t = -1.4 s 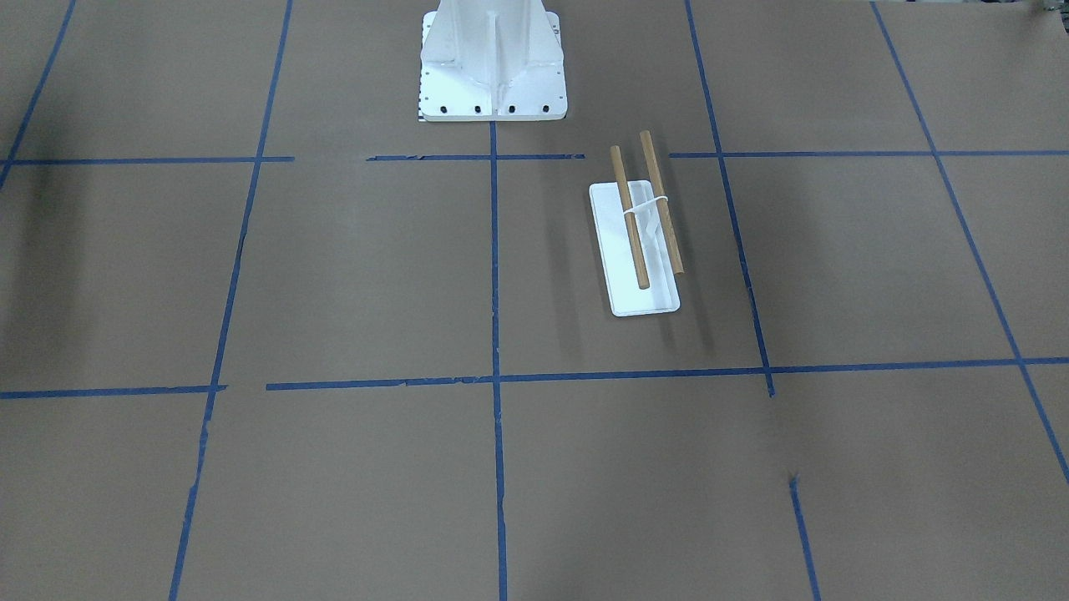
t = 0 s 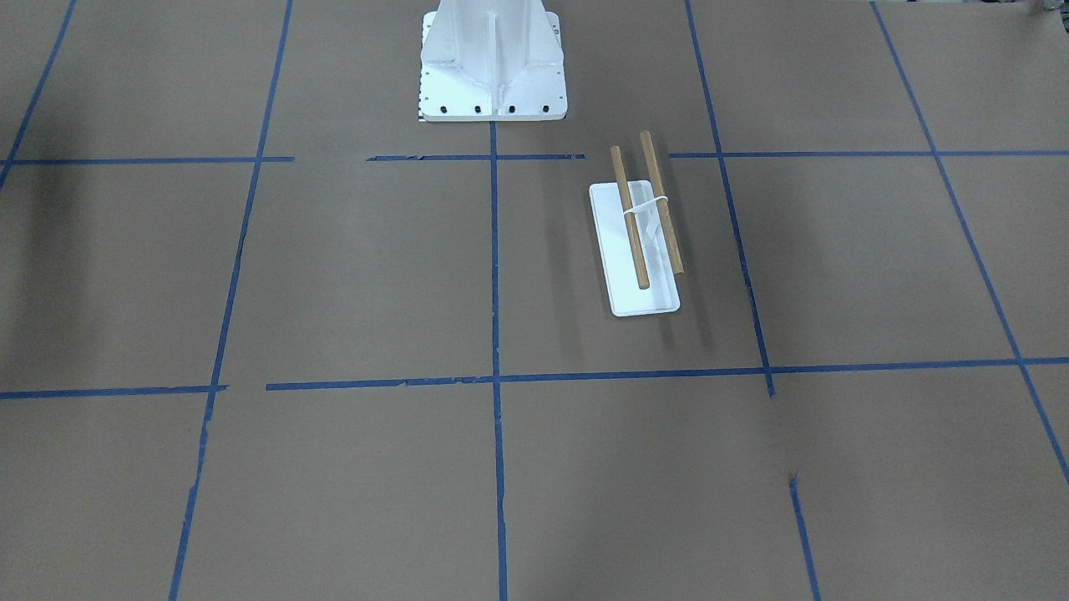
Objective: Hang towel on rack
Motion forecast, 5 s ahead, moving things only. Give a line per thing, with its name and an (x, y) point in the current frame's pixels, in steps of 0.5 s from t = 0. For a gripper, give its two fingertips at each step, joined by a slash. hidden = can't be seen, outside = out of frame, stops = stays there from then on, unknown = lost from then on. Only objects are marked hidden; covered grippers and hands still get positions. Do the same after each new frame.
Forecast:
purple towel: hidden hidden hidden hidden hidden hidden hidden (264, 217) (299, 207) (360, 189) (420, 172)
robot's left gripper: outside outside outside outside outside outside outside outside/(1038, 210) (943, 233)/(899, 213) (756, 241)/(704, 221) (627, 205)/(578, 190)
robot's right gripper: outside outside outside outside outside outside outside (101, 182)/(100, 183) (335, 137)/(334, 138) (399, 124)/(398, 124) (425, 110)/(424, 111)

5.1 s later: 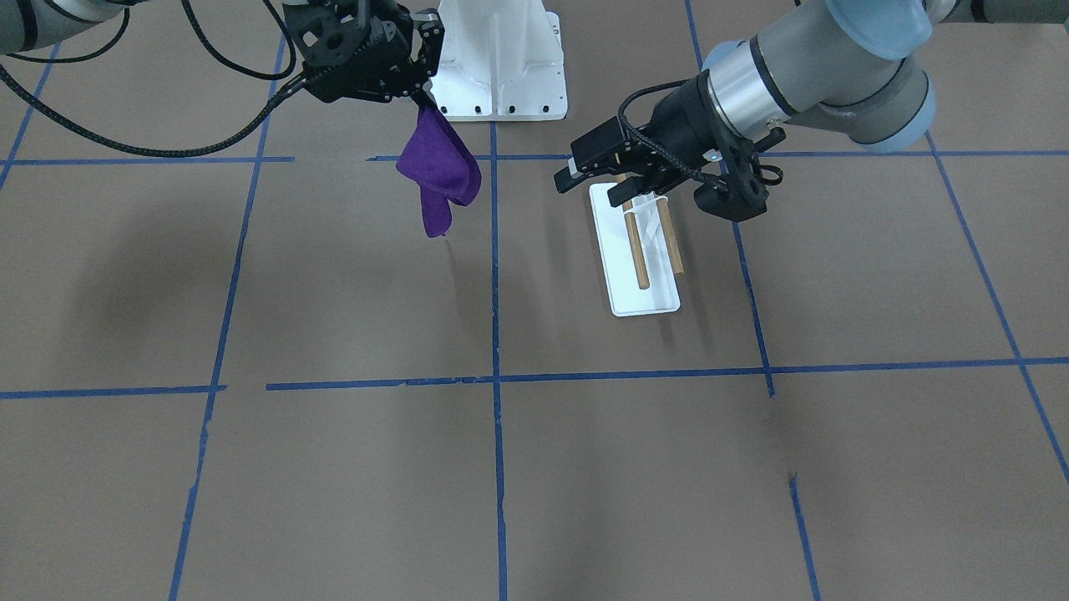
purple towel: (438, 167) (451, 169) (464, 171) (477, 190) (491, 215) (504, 240) (573, 224) (650, 200) (640, 212) (633, 218) (633, 219)
robot's left gripper: (608, 201)/(559, 186) (540, 202)/(499, 184) (498, 191)/(461, 175) (480, 188)/(463, 181) (473, 184)/(472, 183) (518, 175)/(517, 174) (651, 163)/(650, 163) (780, 155)/(779, 154) (802, 173)/(799, 171) (846, 201)/(826, 184) (951, 256)/(917, 237)
robot's right gripper: (431, 107)/(430, 108) (451, 99)/(450, 100) (467, 105)/(466, 106) (469, 106)/(468, 107) (468, 107)/(464, 109) (429, 92)/(383, 120) (395, 100)/(329, 134) (390, 111)/(323, 142) (387, 113)/(321, 144) (335, 140)/(267, 164) (202, 198)/(128, 209)

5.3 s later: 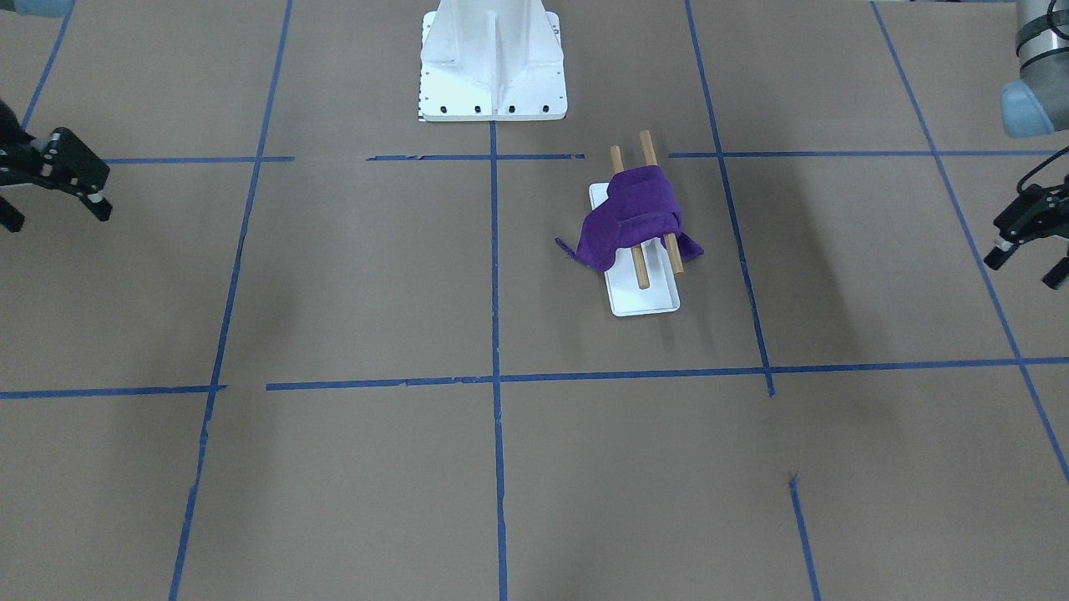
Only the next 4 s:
robot's left gripper: (1043, 286)/(989, 268) outside outside outside outside outside outside outside outside
robot's right gripper: (106, 216)/(26, 226) outside outside outside outside outside stops

